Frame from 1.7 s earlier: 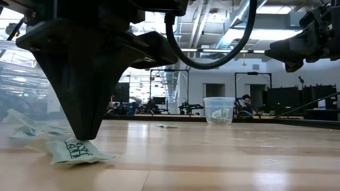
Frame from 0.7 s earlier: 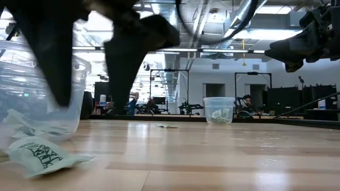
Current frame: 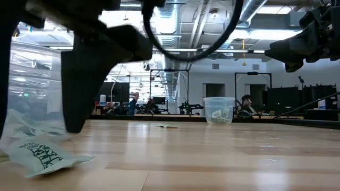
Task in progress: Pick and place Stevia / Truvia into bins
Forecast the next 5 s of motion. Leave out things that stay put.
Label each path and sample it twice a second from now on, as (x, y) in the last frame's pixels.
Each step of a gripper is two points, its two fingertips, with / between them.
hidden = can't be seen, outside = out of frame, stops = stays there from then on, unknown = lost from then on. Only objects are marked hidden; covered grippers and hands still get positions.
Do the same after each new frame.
green Stevia packet: (45, 156) (55, 149) (64, 143) (81, 78) hidden (55, 21) (49, 35) (44, 103) (42, 119) stops
robot's left gripper: (69, 130)/outside (61, 159)/outside (40, 162)/(15, 166) (46, 116)/(46, 116) outside (43, 23)/(43, 23) (35, 52)/(35, 52) (48, 53)/(38, 48) (108, 38)/(97, 30) (153, 44)/(150, 40) (157, 58)/(150, 55)

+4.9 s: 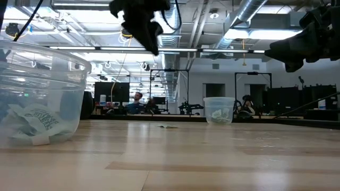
green Stevia packet: (167, 126) (167, 126) (167, 126) (167, 126) (167, 126) (167, 126) (167, 125) (166, 115) (159, 86) (118, 34) (67, 32)
robot's left gripper: (157, 53)/(151, 49) (170, 81)/(161, 80) (173, 95)/(164, 95) (177, 107)/(167, 106) (174, 123)/(163, 122) (173, 127)/(163, 125) (169, 127)/(167, 127) (168, 128)/(168, 128) (169, 92)/(169, 92) (127, 37)/(127, 37) (77, 36)/(77, 36)

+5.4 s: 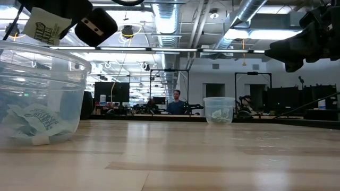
green Stevia packet: (46, 27) (46, 67) (46, 107) stops
robot's left gripper: (59, 32)/(59, 32) (67, 35)/(52, 27) outside (70, 13)/(65, 10) (77, 36)/(73, 33) (80, 36)/(76, 32) stops

